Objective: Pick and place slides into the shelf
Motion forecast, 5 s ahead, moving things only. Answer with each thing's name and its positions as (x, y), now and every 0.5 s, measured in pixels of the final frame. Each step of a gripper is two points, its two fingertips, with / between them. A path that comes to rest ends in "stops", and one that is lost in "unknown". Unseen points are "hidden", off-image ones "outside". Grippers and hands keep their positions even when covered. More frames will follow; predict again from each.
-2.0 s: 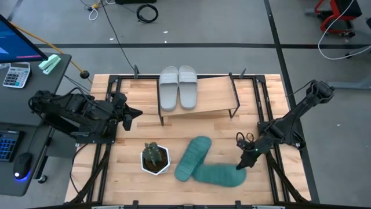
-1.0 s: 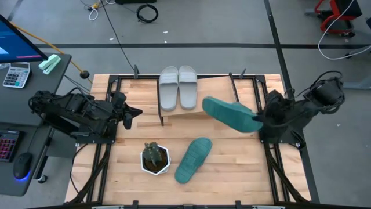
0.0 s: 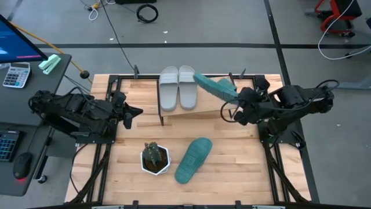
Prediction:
teal slide sandal: (218, 89) (225, 64) (221, 66) (222, 65) (215, 65) (212, 67) (208, 69) (205, 71) stops
robot's left gripper: (143, 111)/(143, 111) (143, 102)/(144, 102) (153, 70)/(153, 69) (185, 73)/(183, 69) (189, 65)/(188, 61) (191, 72)/(193, 67) (185, 70)/(188, 61) (189, 68)/(191, 59) (191, 66)/(191, 62) (190, 62)/(191, 60) (191, 61)/(192, 58)
robot's right gripper: (237, 96)/(238, 94) (244, 71)/(245, 69) (240, 76)/(241, 74) (240, 75)/(241, 72) (231, 76)/(232, 73) (230, 75)/(231, 73) (229, 76)/(229, 74) (220, 81)/(220, 79) (222, 83)/(222, 81) (222, 87)/(223, 80) (226, 92)/(229, 81)

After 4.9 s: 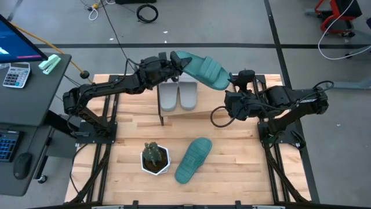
teal slide sandal: (203, 70) (201, 72) (205, 76) (218, 82) (223, 81) (226, 85) (226, 91) stops
robot's left gripper: (191, 60)/(191, 58) (192, 61)/(192, 59) (195, 64)/(195, 62) (217, 68)/(217, 67) (223, 66)/(224, 65) (224, 72)/(225, 71) (226, 78)/(227, 77) (226, 77)/(227, 76) (226, 76)/(227, 76) (226, 76)/(227, 75) (226, 71)/(228, 70)
robot's right gripper: (226, 91)/(229, 80) (228, 97)/(232, 86) (238, 95)/(245, 84) (244, 93)/(252, 84) (250, 93)/(257, 86) (256, 93)/(262, 92) (257, 92)/(258, 93) (242, 104)/(242, 105) (232, 108)/(232, 108) stops

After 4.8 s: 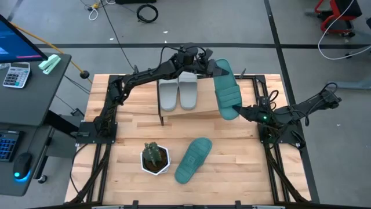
teal slide sandal: (227, 89) (228, 90) (229, 92) (228, 97) (227, 101) (228, 103) (227, 105) (226, 106) (227, 104) (226, 101) (227, 99)
robot's left gripper: (227, 72)/(228, 72) (226, 71)/(228, 70) (225, 59)/(225, 58) (223, 52)/(220, 54) (222, 75)/(218, 83) (219, 91)/(219, 101) (217, 93)/(217, 101) (217, 93)/(217, 101) (217, 95)/(218, 103) stops
robot's right gripper: (232, 108)/(232, 108) (233, 106)/(233, 106) (234, 109)/(234, 109) (233, 112)/(233, 112) (232, 115)/(232, 116) (232, 117)/(232, 117) (231, 118)/(231, 118) (230, 119)/(230, 119) (230, 117)/(230, 117) (229, 114)/(229, 115) (229, 112)/(229, 113)

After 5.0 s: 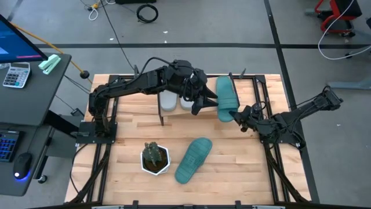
robot's left gripper: (217, 98)/(218, 105) (217, 98)/(218, 105) (217, 98)/(218, 104) (217, 99)/(218, 105) (217, 101)/(218, 108) (216, 106)/(217, 113) (211, 123)/(211, 129) (198, 129)/(199, 134) (196, 128)/(198, 132) (196, 131)/(197, 135) (194, 132)/(194, 135)
robot's right gripper: (229, 112)/(229, 113) (229, 112)/(229, 112) (230, 110)/(230, 113) (229, 110)/(229, 114) (228, 112)/(229, 117) (233, 120)/(233, 124) (239, 134)/(237, 136) (237, 143)/(236, 144) (226, 145)/(227, 146) (214, 144)/(216, 146) (207, 146)/(210, 148)

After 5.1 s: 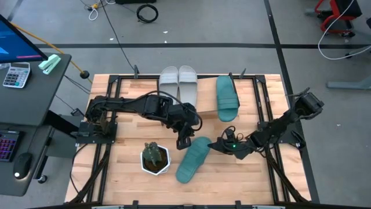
teal slide sandal: (194, 160) (194, 159) (191, 160) (199, 150) (206, 141) (213, 129) (221, 112) (228, 94) (229, 87) (224, 87) (223, 86)
robot's left gripper: (193, 133)/(194, 135) (194, 133)/(194, 135) (194, 133)/(194, 135) (194, 133)/(195, 135) (193, 131)/(193, 132) (197, 125)/(197, 126) (198, 125)/(198, 126) (203, 100)/(204, 105) (209, 89)/(210, 100) (212, 91)/(213, 100) (212, 91)/(212, 95)
robot's right gripper: (207, 146)/(211, 148) (207, 144)/(212, 145) (202, 143)/(206, 145) (199, 144)/(200, 145) (205, 142)/(205, 142) (221, 119)/(221, 117) (238, 95)/(238, 93) (250, 84)/(249, 81) (242, 85)/(241, 82) (231, 88)/(231, 85) (236, 85)/(235, 82)

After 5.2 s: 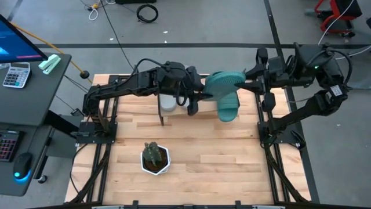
teal slide sandal: (223, 85) (221, 80) (217, 85) (213, 95) (207, 92) (195, 88) (172, 79) (185, 90) (188, 97) (191, 102) (192, 102)
robot's left gripper: (212, 90)/(212, 94) (206, 81)/(207, 85) (204, 78)/(204, 82) (200, 90)/(199, 94) (191, 85)/(191, 89) (191, 89)/(192, 93) (175, 79)/(177, 83) (179, 80)/(180, 83) (185, 90)/(185, 93) (184, 90)/(185, 93) (186, 92)/(187, 95)
robot's right gripper: (236, 86)/(235, 81) (248, 92)/(245, 77) (261, 83)/(263, 72) (252, 92)/(257, 87) (240, 96)/(241, 95) (235, 93)/(235, 93) (223, 92)/(223, 94) (217, 96)/(216, 101) (212, 98)/(209, 103) (205, 100)/(202, 108) (189, 104)/(189, 108)

